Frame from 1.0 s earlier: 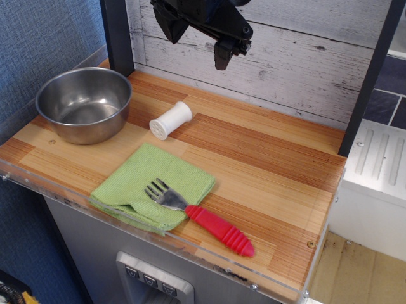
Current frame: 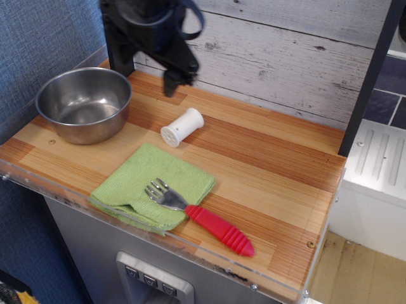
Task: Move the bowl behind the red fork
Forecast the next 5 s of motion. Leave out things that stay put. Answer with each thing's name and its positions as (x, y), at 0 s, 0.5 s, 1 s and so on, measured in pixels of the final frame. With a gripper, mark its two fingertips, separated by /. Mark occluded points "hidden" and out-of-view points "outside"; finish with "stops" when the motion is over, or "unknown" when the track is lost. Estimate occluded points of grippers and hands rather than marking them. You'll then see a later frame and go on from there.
steel bowl: (84, 105) (84, 105) (84, 105) (84, 105) (84, 105) (86, 106) (92, 106) (97, 85) (119, 58) (189, 95) (246, 118)
white plastic spool: (182, 127) (182, 127) (174, 122) (177, 124) (185, 129) (180, 127) (175, 123) (180, 126) (185, 129) (180, 126) (176, 123)
black robot gripper: (126, 66)/(169, 96) (100, 78)/(135, 112) (84, 95)/(110, 132) (88, 105)/(109, 141) (93, 120)/(111, 153) (97, 125)/(106, 144) (103, 136)/(107, 145) (111, 114)/(116, 124) (138, 97)/(142, 106) (200, 133)/(203, 143) (247, 161)/(249, 171)

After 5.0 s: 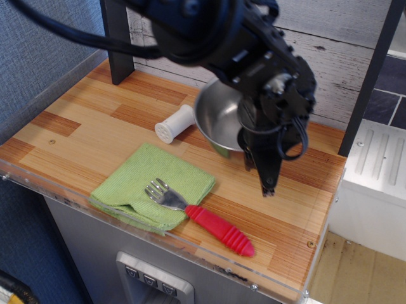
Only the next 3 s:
steel bowl: (246, 118) (258, 125) (264, 130) (261, 135) (258, 133) stops
black robot gripper: (247, 161)/(249, 171) (257, 164)/(258, 174) (261, 165)/(262, 175) (258, 169)/(259, 180) (252, 163)/(254, 182) (254, 139)/(264, 178) (263, 111)/(277, 162)

